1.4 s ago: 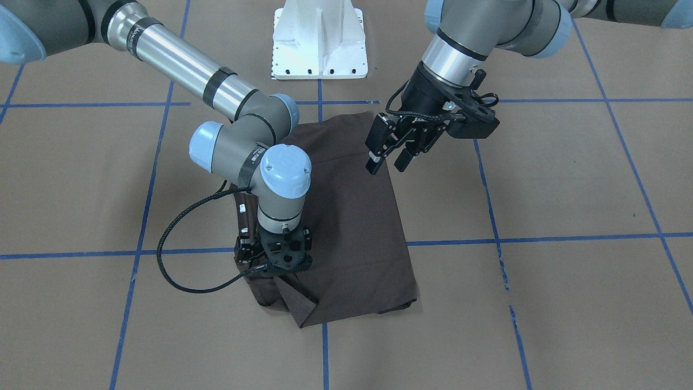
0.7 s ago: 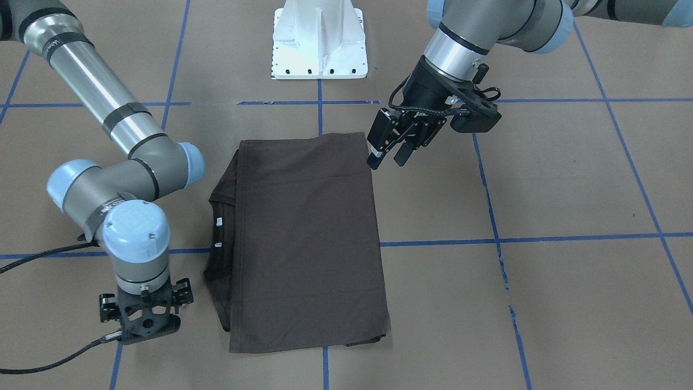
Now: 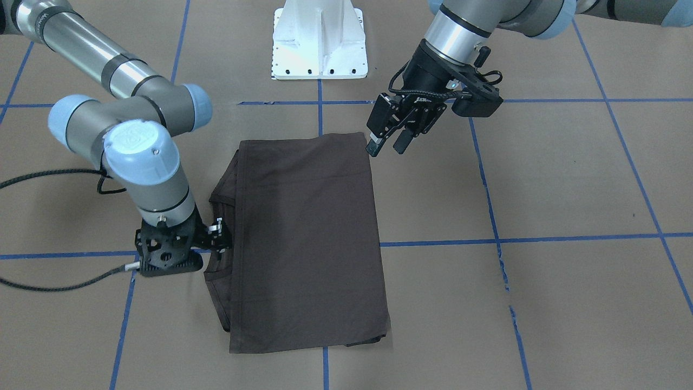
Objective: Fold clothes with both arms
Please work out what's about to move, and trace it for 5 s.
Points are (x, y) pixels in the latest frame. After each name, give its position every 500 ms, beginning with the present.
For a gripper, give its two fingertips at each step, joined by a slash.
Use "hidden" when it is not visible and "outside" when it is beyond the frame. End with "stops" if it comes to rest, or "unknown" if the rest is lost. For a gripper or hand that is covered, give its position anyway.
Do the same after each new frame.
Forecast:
robot's right gripper: (217, 258)/(169, 264) (264, 174)/(230, 167) (269, 154)/(246, 141) (262, 160)/(243, 149) (254, 161)/(243, 154) (254, 162)/(240, 152) (252, 161)/(237, 151) (251, 160)/(239, 152) (248, 158)/(243, 155) (246, 157)/(244, 156) (244, 153)/(243, 152)

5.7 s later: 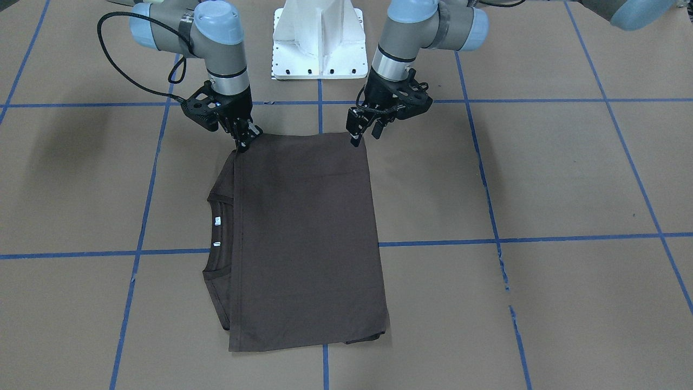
dark brown T-shirt: (300, 243) (300, 243) (300, 243) (300, 242) (300, 242) (301, 235) (302, 214) (303, 180) (304, 195) (306, 217) (311, 229)
robot's left gripper: (375, 138)/(355, 145) (369, 134)/(350, 141) (369, 135)/(351, 142) (367, 136)/(352, 142) (363, 140)/(355, 143) (356, 138)/(355, 138) (353, 103)/(352, 103) (353, 72)/(353, 72) (364, 123)/(363, 123) (364, 179)/(363, 179) (383, 250)/(382, 251)
robot's right gripper: (244, 152)/(242, 151) (245, 152)/(243, 151) (244, 152)/(242, 151) (245, 152)/(243, 150) (246, 151)/(244, 149) (247, 149)/(245, 148) (256, 121)/(254, 120) (251, 96)/(250, 96) (249, 149)/(247, 148) (251, 203)/(249, 201) (251, 255)/(248, 254)

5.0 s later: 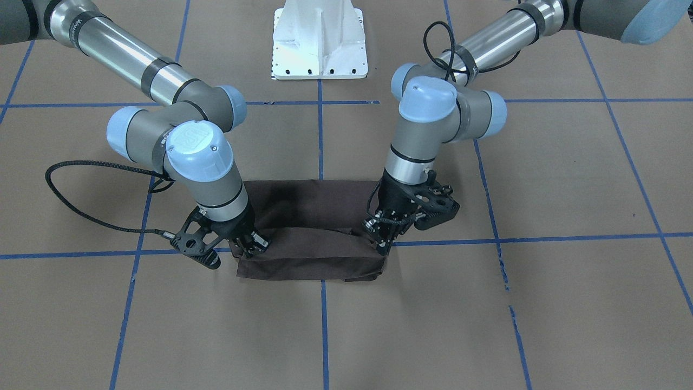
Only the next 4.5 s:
robot's left gripper: (381, 247)/(381, 248) (416, 268)/(392, 275) (457, 206)/(422, 208) (568, 175)/(525, 165) (684, 158)/(644, 146) outside/(684, 137) outside outside outside/(690, 159) outside/(687, 161)
robot's right gripper: (251, 253)/(249, 251) (223, 302)/(194, 293) (150, 302)/(107, 292) outside outside outside outside outside outside outside

